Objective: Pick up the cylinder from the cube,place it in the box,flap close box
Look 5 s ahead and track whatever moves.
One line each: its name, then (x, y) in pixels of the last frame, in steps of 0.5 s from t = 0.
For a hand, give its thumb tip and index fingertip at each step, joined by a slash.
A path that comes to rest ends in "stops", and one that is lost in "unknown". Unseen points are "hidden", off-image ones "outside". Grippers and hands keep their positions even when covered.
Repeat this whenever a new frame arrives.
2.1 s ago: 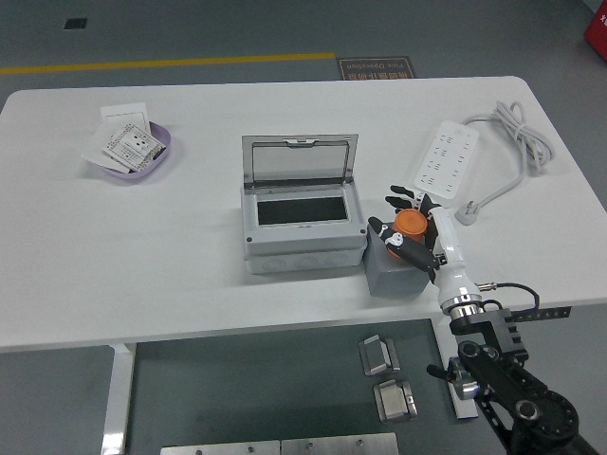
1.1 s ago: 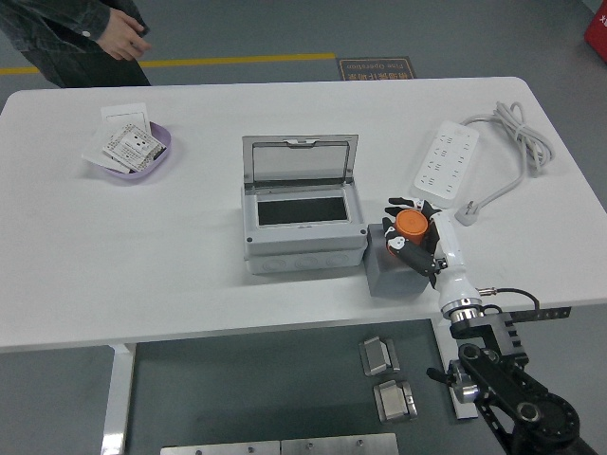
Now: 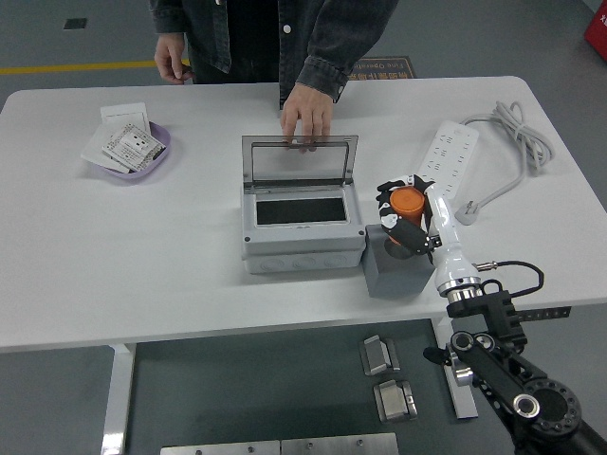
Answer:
orange cylinder: (403, 216) (349, 184) (299, 182) (305, 189) (300, 192) (299, 200) (301, 215) stops
white and black robot hand: (383, 203)/(378, 189) (320, 185)/(310, 168) (275, 190)/(264, 176) (284, 197)/(272, 187) (279, 203)/(267, 192) (274, 212)/(263, 192) (263, 223)/(261, 171) (272, 201)/(280, 147) (261, 148)/(271, 93) (265, 154)/(276, 104) (270, 175)/(278, 126)
human hand on the left: (179, 77)/(188, 76) (200, 31)/(204, 33) (189, 65)/(196, 65) (184, 73)/(192, 71) (183, 73)/(190, 71) (181, 73)/(189, 72) (183, 70)/(191, 70) (186, 69)/(194, 68) (184, 77)/(192, 76) stops
human hand on the right: (284, 129)/(287, 148) (288, 140)/(290, 173) (287, 136)/(291, 163) (286, 133)/(290, 161) (286, 133)/(289, 163) (286, 134)/(289, 166) (287, 135)/(289, 168) stops

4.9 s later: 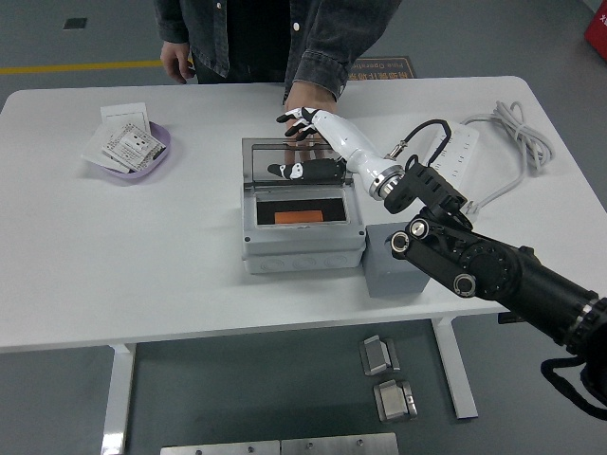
transparent hinged box lid: (300, 162) (300, 176) (301, 192) (302, 204) stops
white and black robot hand: (268, 169)/(277, 119) (274, 200)/(280, 151) (283, 222)/(286, 172) (302, 217)/(309, 168) (369, 184)/(385, 139) (509, 141)/(534, 116) (572, 125)/(595, 108) (591, 119)/(605, 103) (593, 118)/(605, 100) (593, 118)/(605, 99) (579, 119)/(599, 102)
human hand on the left: (185, 77)/(192, 76) (174, 63)/(182, 67) outside outside outside outside outside outside outside outside outside
human hand on the right: (287, 136)/(289, 172) (289, 136)/(289, 170) (283, 137)/(288, 171) (270, 137)/(286, 167) (247, 141)/(275, 136) outside outside outside outside outside outside

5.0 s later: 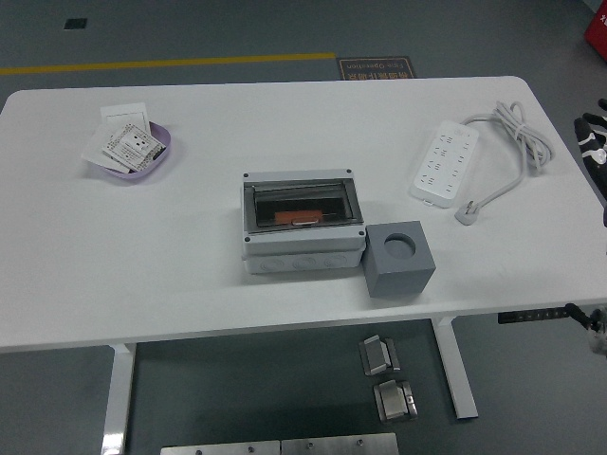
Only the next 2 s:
white and black robot hand: (579, 119)/(599, 102) (561, 124)/(582, 106) (549, 118)/(562, 98) (516, 121)/(516, 103) (486, 128)/(480, 112)

